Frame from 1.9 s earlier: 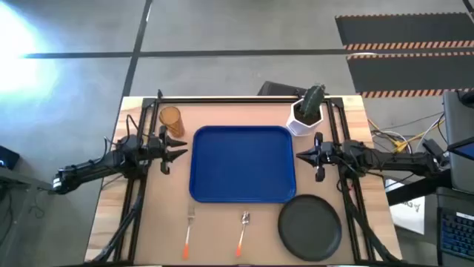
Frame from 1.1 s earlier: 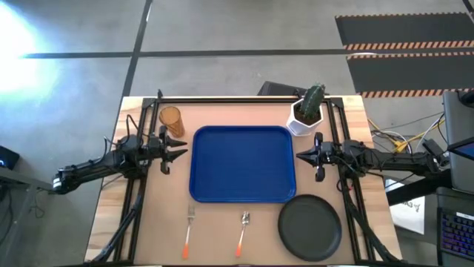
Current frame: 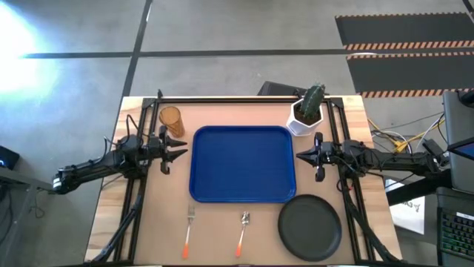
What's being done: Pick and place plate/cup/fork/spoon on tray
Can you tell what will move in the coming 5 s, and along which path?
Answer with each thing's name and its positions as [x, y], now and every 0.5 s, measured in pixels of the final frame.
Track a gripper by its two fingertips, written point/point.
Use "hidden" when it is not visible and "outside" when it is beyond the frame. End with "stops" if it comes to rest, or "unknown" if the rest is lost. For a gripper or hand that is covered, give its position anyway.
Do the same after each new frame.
left gripper: [187, 143]/[188, 150] [187, 143]/[188, 150] [187, 143]/[188, 150] [187, 143]/[188, 150] [187, 143]/[188, 150] [187, 143]/[188, 149] [182, 139]/[182, 145] [166, 130]/[164, 135] [161, 127]/[159, 133] [156, 124]/[154, 130] [157, 116]/[157, 123]
right gripper: [295, 154]/[295, 156] [295, 154]/[295, 156] [295, 154]/[295, 156] [295, 154]/[295, 156] [296, 154]/[296, 155] [296, 152]/[296, 153] [299, 142]/[299, 144] [307, 132]/[307, 134] [306, 126]/[306, 129] [305, 120]/[305, 124] [293, 122]/[291, 129]

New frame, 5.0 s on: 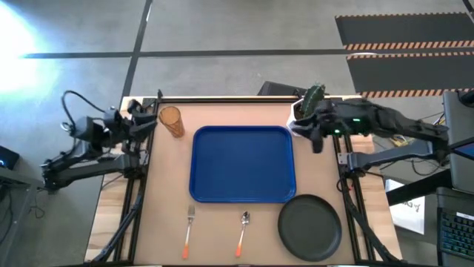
black round plate: [310, 228] [310, 228] [310, 228] [310, 228] [310, 228] [310, 228] [310, 228] [296, 230] [275, 198] [254, 165] [250, 173]
left gripper: [157, 116]/[157, 123] [150, 106]/[150, 118] [153, 107]/[153, 119] [154, 109]/[153, 122] stops
right gripper: [293, 122]/[291, 129] [290, 139]/[293, 151] [293, 177]/[298, 187] [297, 189]/[303, 200] [306, 191]/[312, 202] [310, 192]/[315, 202] [312, 196]/[313, 200] [308, 198]/[310, 202] [294, 174]/[296, 178] [281, 151]/[281, 154] [273, 155]/[272, 159]

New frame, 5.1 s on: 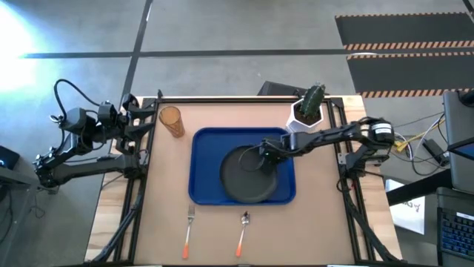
amber plastic cup: [172, 122] [172, 122] [172, 122] [172, 122] [172, 122] [172, 122] [172, 122] [175, 119] [183, 117] [188, 130] [202, 135]
left gripper: [156, 111]/[154, 124] [156, 111]/[154, 124] [162, 109]/[159, 122] [167, 107]/[163, 120] [173, 105]/[166, 116] [177, 106]/[165, 112] [172, 112]/[162, 116] [171, 111]/[165, 116] [174, 109]/[170, 114] [178, 121]/[174, 127] [197, 127]/[192, 132]
right gripper: [271, 156]/[270, 160] [273, 154]/[271, 163] [267, 139]/[265, 148] [261, 124]/[259, 134] [258, 118]/[256, 127] [259, 128]/[256, 137] stops

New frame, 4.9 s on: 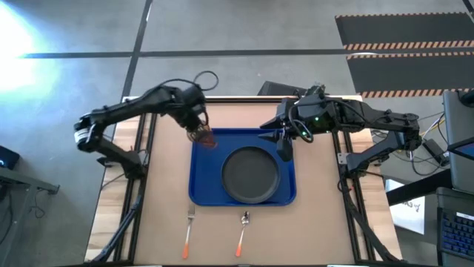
left gripper: [197, 126]/[192, 131] [199, 130]/[193, 134] [199, 132]/[194, 136] [199, 132]/[193, 136] [204, 132]/[194, 136] [209, 128]/[196, 133] [207, 107]/[196, 113] [182, 96]/[174, 102] [175, 94]/[170, 101] stops
right gripper: [259, 127]/[258, 136] [260, 128]/[259, 137] [261, 128]/[259, 137] [261, 128]/[259, 137] [261, 128]/[259, 137] [261, 128]/[259, 137] [268, 131]/[270, 143] [274, 151]/[277, 165] [277, 159]/[280, 173] [279, 163]/[283, 177] [279, 165]/[283, 178]

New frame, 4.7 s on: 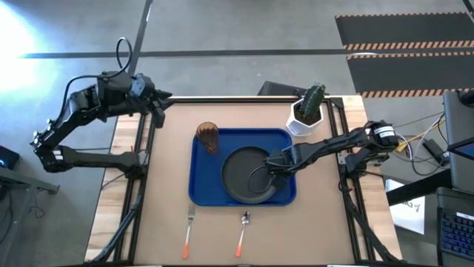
left gripper: [173, 94]/[173, 103] [173, 94]/[173, 103] [173, 94]/[173, 103] [173, 94]/[173, 103] [173, 94]/[173, 103] [172, 95]/[173, 103] [171, 97]/[173, 104] [165, 98]/[169, 105] [157, 100]/[161, 107] [149, 101]/[152, 109] [141, 102]/[144, 111]
right gripper: [280, 165]/[284, 178] [279, 165]/[283, 178] [278, 165]/[281, 178] [277, 165]/[280, 178] [273, 165]/[277, 178] [268, 164]/[271, 177] [264, 165]/[267, 177] [250, 194]/[255, 206] [243, 211]/[250, 220] [239, 221]/[250, 227] [236, 231]/[249, 234]

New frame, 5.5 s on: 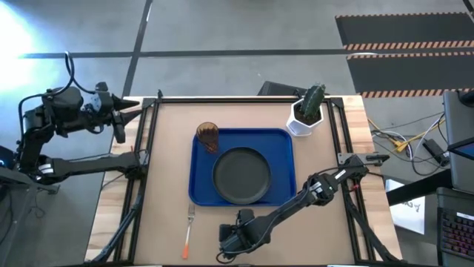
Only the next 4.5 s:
orange-handled spoon: hidden hidden hidden hidden hidden [255, 203] hidden [283, 174] [282, 176] [281, 177]
right gripper: [236, 231]/[249, 234] [238, 232]/[247, 234] [241, 233]/[245, 234] [244, 231]/[247, 232] [252, 218]/[255, 218] [261, 198]/[264, 198] [277, 185]/[280, 185] [281, 176]/[284, 177] stops

